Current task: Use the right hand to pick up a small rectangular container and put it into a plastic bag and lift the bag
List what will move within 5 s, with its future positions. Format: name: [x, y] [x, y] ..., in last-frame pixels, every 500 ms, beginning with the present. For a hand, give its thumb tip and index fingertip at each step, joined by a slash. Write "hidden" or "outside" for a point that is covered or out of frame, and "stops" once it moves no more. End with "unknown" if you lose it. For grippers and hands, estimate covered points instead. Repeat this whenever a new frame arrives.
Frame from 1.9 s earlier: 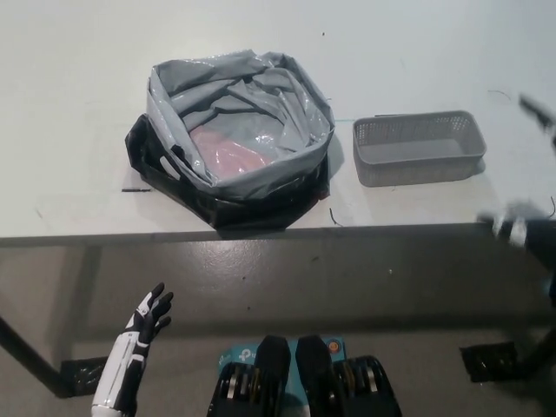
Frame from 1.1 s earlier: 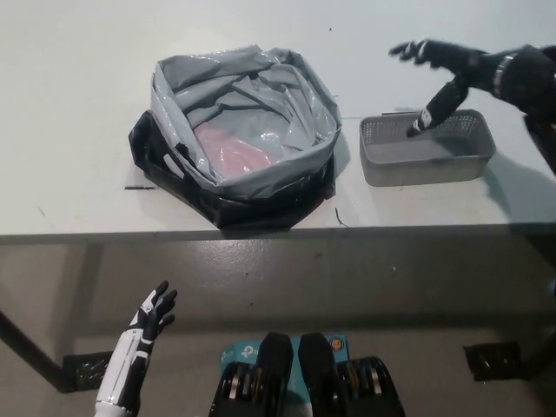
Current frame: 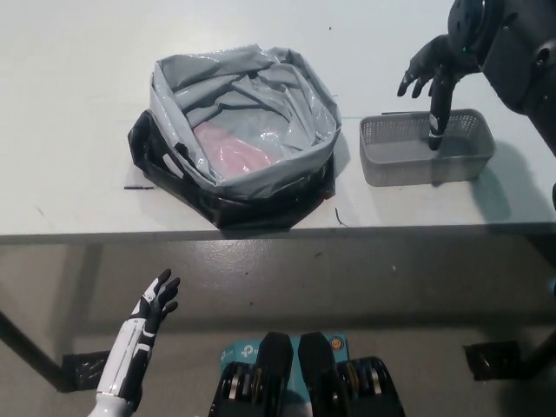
small grey rectangular basket: [426, 148] [426, 148] [415, 136] [412, 131] [430, 123] [447, 114] [445, 98] [443, 67] [402, 22] [320, 11] [250, 68]
left robot hand: [156, 301]/[169, 270] [157, 301]/[170, 270] [159, 308]/[171, 268] [159, 295]/[172, 262] [162, 289]/[175, 255] [161, 289]/[175, 251] [161, 290]/[174, 249] [159, 296]/[173, 255] [159, 301]/[171, 259] stops
right robot hand: [434, 148]/[399, 94] [414, 191]/[387, 140] [403, 189]/[380, 133] [388, 162]/[386, 124] [407, 141]/[419, 109] [433, 105]/[450, 90] [448, 70]/[461, 77] [467, 40]/[466, 56] [457, 3]/[449, 19] outside [251, 43]/[265, 40]

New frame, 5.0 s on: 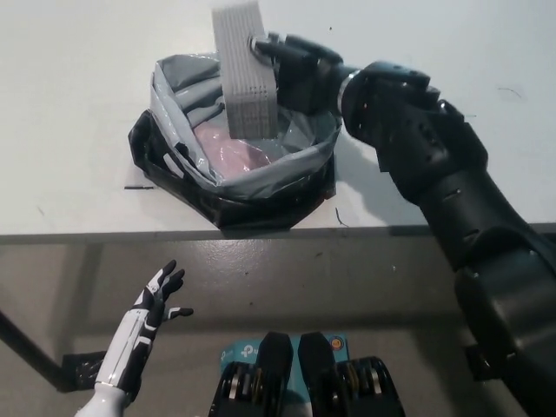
small grey rectangular basket: [246, 71] [255, 111] [252, 134] [244, 134] [250, 131] stops
black and grey plastic bag: [234, 137] [237, 138] [238, 139] [239, 141] [241, 140] [244, 140] stops
left robot hand: [160, 301]/[175, 262] [164, 301]/[179, 260] [168, 299]/[183, 258] [172, 298]/[187, 256] [174, 300]/[189, 258] [177, 299]/[191, 259] [180, 298]/[193, 257] [181, 303]/[195, 262] [182, 311]/[196, 270] stops
right robot hand: [251, 43]/[265, 40] [254, 90]/[268, 81] [245, 116]/[256, 96] [229, 136]/[237, 89] [238, 140]/[249, 62] [281, 49]/[312, 12] [325, 0]/[361, 0] [312, 36]/[359, 0] [294, 100]/[334, 21] [300, 136]/[329, 58] [314, 140]/[353, 71]

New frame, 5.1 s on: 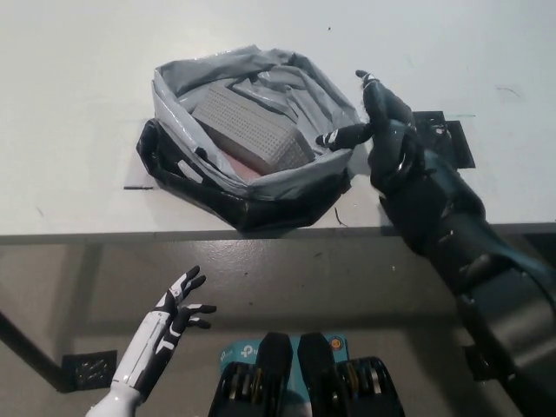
small grey rectangular basket: [254, 131] [250, 131] [246, 133] [196, 89] [161, 69] hidden hidden hidden hidden [180, 63] [161, 70]
black and grey plastic bag: [248, 139] [248, 139] [245, 138] [207, 82] [177, 54] hidden hidden hidden [215, 55] [203, 58] [184, 68]
left robot hand: [185, 308]/[198, 267] [186, 301]/[200, 259] [189, 291]/[202, 248] [190, 286]/[203, 244] [190, 284]/[203, 242] [192, 283]/[205, 242] [194, 283]/[207, 241] [196, 283]/[209, 240] [199, 280]/[211, 236] [199, 279]/[211, 235] [204, 276]/[215, 232]
right robot hand: [316, 141]/[356, 73] [331, 125]/[350, 102] [333, 116]/[355, 103] [291, 33]/[309, 30] [263, 0]/[281, 0] outside outside outside [257, 0]/[272, 0] [249, 0]/[263, 0] [238, 5]/[252, 6]

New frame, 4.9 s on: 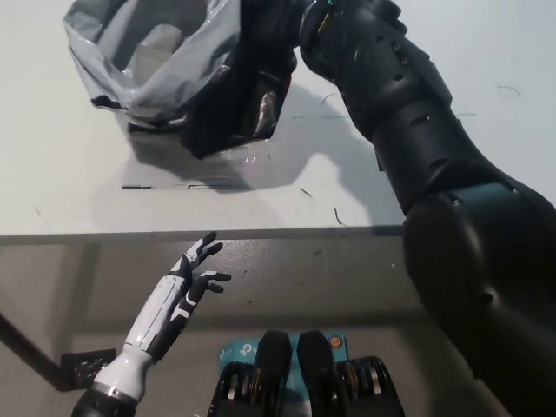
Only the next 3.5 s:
small grey rectangular basket: [160, 65] [163, 91] [184, 100] [184, 100] [190, 99] stops
black and grey plastic bag: [184, 63] [184, 89] [203, 109] [202, 109] [208, 109] stops
left robot hand: [203, 276]/[215, 233] [206, 274]/[218, 230] [211, 273]/[219, 224] [213, 273]/[222, 226] [209, 272]/[224, 227] [215, 258]/[225, 215] [212, 244]/[222, 203] [203, 253]/[213, 210]
right robot hand: [236, 0]/[250, 0] [243, 23]/[259, 29] [277, 109]/[300, 94] [285, 90]/[308, 36] outside [338, 19]/[374, 0] [367, 230]/[395, 124] [364, 328]/[392, 228]

